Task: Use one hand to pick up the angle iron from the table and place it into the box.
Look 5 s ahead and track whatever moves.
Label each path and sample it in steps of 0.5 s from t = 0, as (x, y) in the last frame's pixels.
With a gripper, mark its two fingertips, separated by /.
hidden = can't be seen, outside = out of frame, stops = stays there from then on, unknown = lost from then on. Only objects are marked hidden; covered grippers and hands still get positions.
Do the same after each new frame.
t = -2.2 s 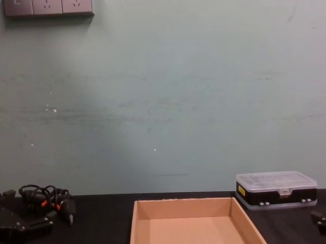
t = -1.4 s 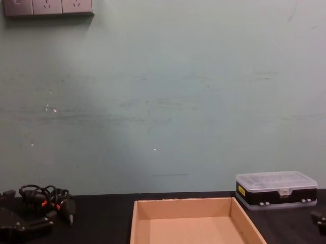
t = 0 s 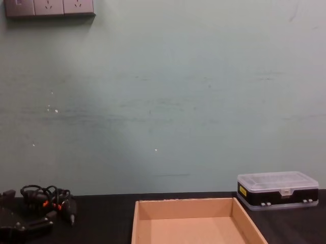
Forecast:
silver angle bracket: hidden hidden hidden hidden hidden hidden hidden hidden (214, 210) (211, 220) (211, 231)
right gripper: outside outside outside outside outside outside outside outside (218, 199)/(222, 195) (213, 208)/(218, 205) (209, 211)/(219, 207)

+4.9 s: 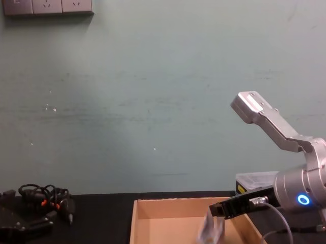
right gripper: (211, 211)/(218, 207) (203, 214)/(223, 205) (205, 216)/(233, 204) (227, 222)/(254, 210) (271, 243)/(293, 234) (285, 243)/(305, 242) outside outside outside outside outside

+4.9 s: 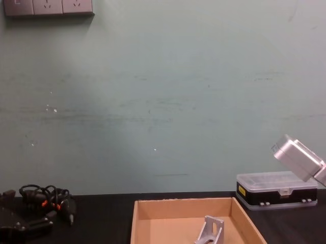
silver angle bracket: hidden hidden hidden (216, 229) (196, 221) (185, 223) (181, 239) (177, 241) stops
right gripper: outside outside outside (194, 228)/(203, 209) (172, 216)/(187, 205) (162, 219)/(180, 207) (160, 222)/(179, 209) (154, 225)/(185, 206) (156, 224)/(187, 204) (187, 236)/(216, 215) (205, 243)/(234, 221)

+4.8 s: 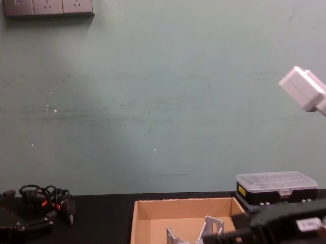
silver angle bracket: hidden hidden hidden hidden hidden hidden hidden (193, 243) (198, 221) (200, 208) (201, 230)
right gripper: (205, 243)/(234, 221) outside outside outside outside outside outside (171, 242)/(191, 228) (179, 212)/(198, 201) (182, 195)/(200, 187) (183, 218)/(198, 210)

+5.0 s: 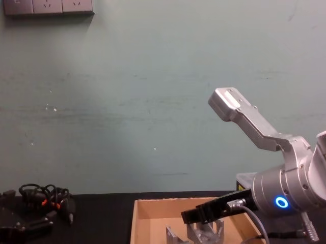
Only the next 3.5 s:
silver angle bracket: (201, 230) (199, 236) stops
right gripper: (183, 218)/(198, 210) (180, 219)/(201, 209) (190, 210)/(215, 199) (201, 201)/(229, 189) (211, 192)/(243, 178) (241, 196)/(279, 179) (253, 209)/(292, 188) (255, 214)/(294, 192)

